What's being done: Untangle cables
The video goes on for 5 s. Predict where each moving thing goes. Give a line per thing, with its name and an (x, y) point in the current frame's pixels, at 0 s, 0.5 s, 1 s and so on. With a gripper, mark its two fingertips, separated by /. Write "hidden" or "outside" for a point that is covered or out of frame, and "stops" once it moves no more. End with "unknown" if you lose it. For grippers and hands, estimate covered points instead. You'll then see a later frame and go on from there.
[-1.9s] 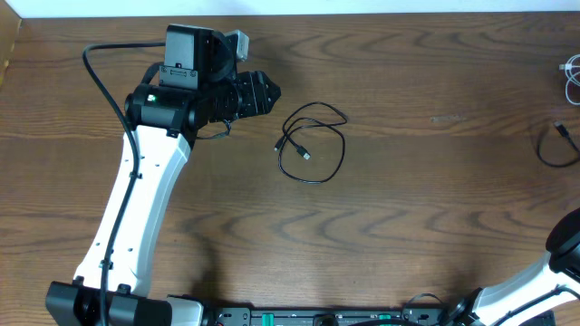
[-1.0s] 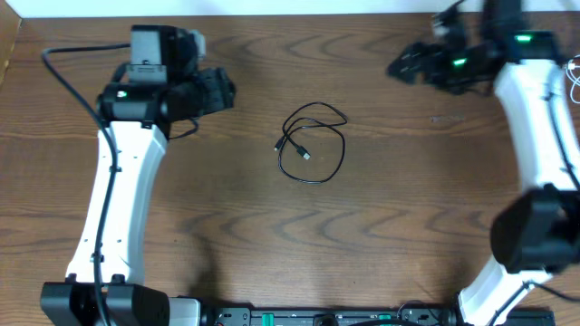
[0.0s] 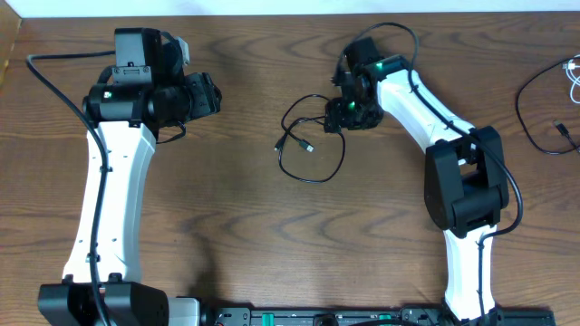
short black USB cable: (311, 139) (311, 138) (311, 138) (310, 146) (309, 154) (350, 154) (455, 144) (496, 139) stops
robot's left gripper: (194, 102)/(219, 94) (194, 103)/(219, 95) (195, 105)/(220, 98) (193, 107)/(218, 100) (193, 109)/(218, 102) (193, 110)/(218, 103) (193, 110)/(218, 102) (193, 108)/(218, 100) (184, 109)/(227, 98) stops
robot's right gripper: (328, 129)/(349, 127) (329, 133)/(352, 137) (332, 105)/(351, 116) (330, 139)/(351, 140) (338, 148)/(338, 148) (351, 99)/(351, 99) (561, 23)/(561, 23) outside (521, 57)/(554, 74) (422, 122)/(471, 120) (440, 107)/(497, 100)

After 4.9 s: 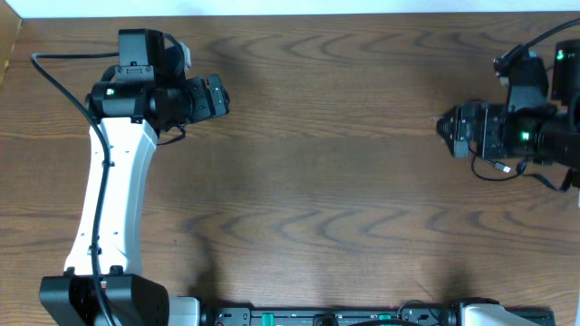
robot's left gripper: (184, 110)/(227, 98) (184, 109)/(227, 98) (184, 110)/(227, 98) (184, 110)/(227, 98) (184, 110)/(227, 98) (184, 113)/(227, 101) (164, 125)/(211, 114) (143, 162)/(192, 154) (156, 185)/(202, 177) (154, 190)/(199, 181) (154, 190)/(199, 181)
robot's right gripper: (439, 124)/(494, 123) (448, 97)/(512, 77) (431, 169)/(488, 154) (420, 188)/(471, 174) stops

